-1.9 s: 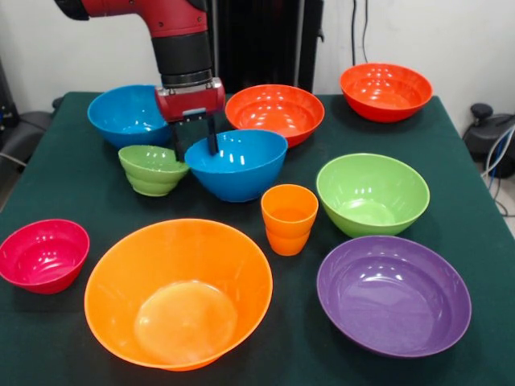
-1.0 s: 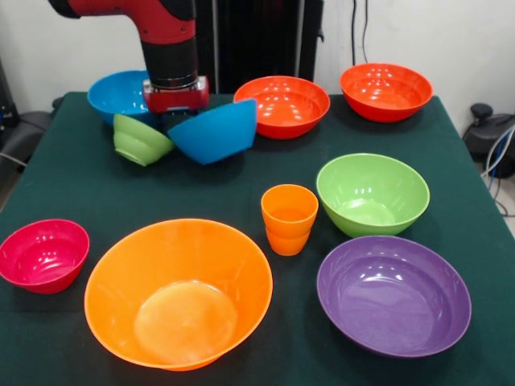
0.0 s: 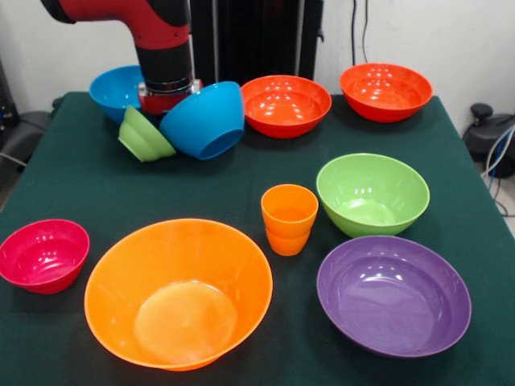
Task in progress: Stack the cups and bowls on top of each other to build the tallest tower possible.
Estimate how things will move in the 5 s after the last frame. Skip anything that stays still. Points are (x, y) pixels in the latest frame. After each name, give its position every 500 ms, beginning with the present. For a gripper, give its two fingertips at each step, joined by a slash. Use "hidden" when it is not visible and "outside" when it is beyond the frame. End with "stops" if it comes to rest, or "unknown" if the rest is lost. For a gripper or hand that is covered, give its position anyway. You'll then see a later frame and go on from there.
blue bowl: (204, 121) (200, 119) (187, 123) (144, 138) (130, 124) (146, 115) (176, 130) (224, 153) (245, 146) (245, 146) (229, 147)
small green bowl: (144, 136) (146, 138) (143, 139) (116, 146) (99, 144) stops
gripper: (187, 147)/(173, 148) (176, 138)/(166, 138) (150, 118)/(149, 118) (110, 104)/(110, 104) (90, 92)/(90, 92) (108, 82)/(108, 82) (137, 102)/(137, 102) (189, 137)/(189, 137) (206, 145)/(206, 145) (209, 135)/(209, 135) (194, 138)/(194, 138)

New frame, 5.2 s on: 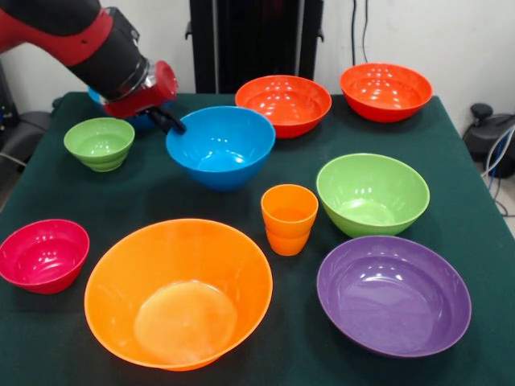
blue bowl: (220, 147) (196, 127) (192, 109) (220, 125) (275, 144) (288, 138) (265, 133) (261, 156) (296, 163) (302, 168) (297, 169)
orange cup: (289, 219) (289, 219) (289, 219) (289, 219) (289, 219) (289, 219) (289, 219) (289, 219) (307, 224) (313, 228) (311, 228)
gripper: (182, 135)/(182, 135) (152, 111)/(152, 111) (144, 93)/(144, 93) (166, 107)/(166, 107) (227, 135)/(227, 135) (241, 128)/(241, 128) (213, 122)/(213, 122) (208, 143)/(208, 143) (241, 174)/(241, 174) (247, 181)/(247, 181) (243, 182)/(243, 182)

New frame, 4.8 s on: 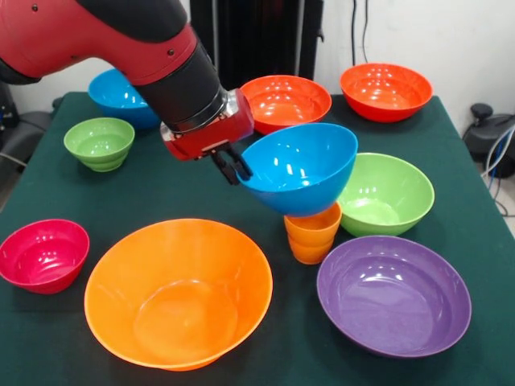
blue bowl: (299, 169) (294, 170) (291, 170) (265, 189) (261, 196) (259, 199) (277, 195) (272, 191) (253, 195) (243, 174) (234, 183)
orange cup: (312, 228) (310, 227) (311, 226) (311, 225) (313, 228) (314, 230) (332, 240) stops
shallow purple bowl: (394, 297) (394, 297) (394, 297) (394, 297) (394, 297) (394, 297) (412, 315) stops
gripper: (245, 181)/(245, 181) (240, 184)/(240, 184) (242, 188)/(235, 190) (251, 186)/(224, 195) (251, 186)/(223, 195) (248, 201)/(219, 209) (232, 213)/(232, 213) (224, 213)/(224, 213) (203, 219)/(203, 219) (194, 166)/(194, 166) (200, 107)/(200, 107)

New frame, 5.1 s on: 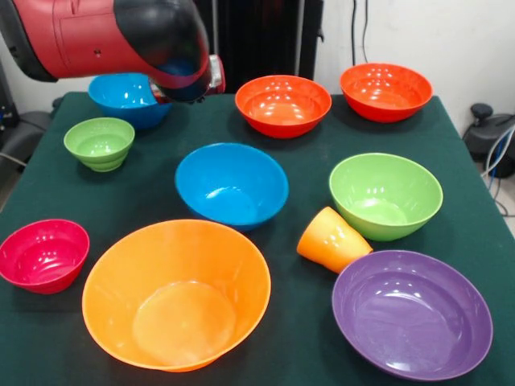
blue bowl: (232, 187) (227, 189) (227, 189) (225, 189) (190, 186) (192, 186) (195, 188) (199, 191) stops
large orange bowl: (176, 295) (176, 295) (176, 295) (176, 295) (176, 295) (176, 295) (175, 297) (171, 302) (173, 311) (179, 324) (180, 314)
gripper: (199, 103)/(199, 103) (199, 109)/(199, 109) (196, 109)/(196, 109) (189, 173)/(189, 173) (164, 229)/(164, 229) (168, 227)/(168, 227) (162, 222)/(162, 222) (143, 228)/(143, 228) (170, 290)/(170, 290) (170, 306)/(170, 306) (170, 291)/(170, 291)

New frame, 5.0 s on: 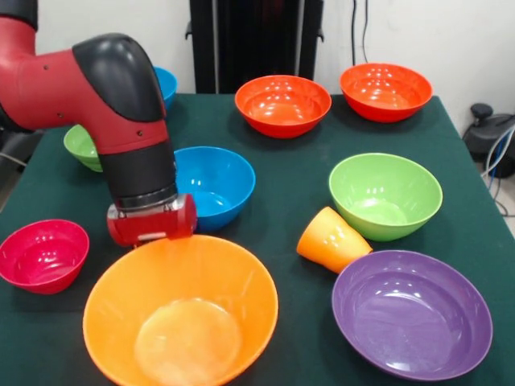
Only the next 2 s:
blue bowl: (200, 188) (217, 162) stops
large orange bowl: (180, 314) (179, 295) stops
gripper: (170, 291)/(170, 291) (168, 189)/(168, 189) (156, 148)/(156, 148) (151, 130)/(151, 130) (168, 132)/(168, 132)

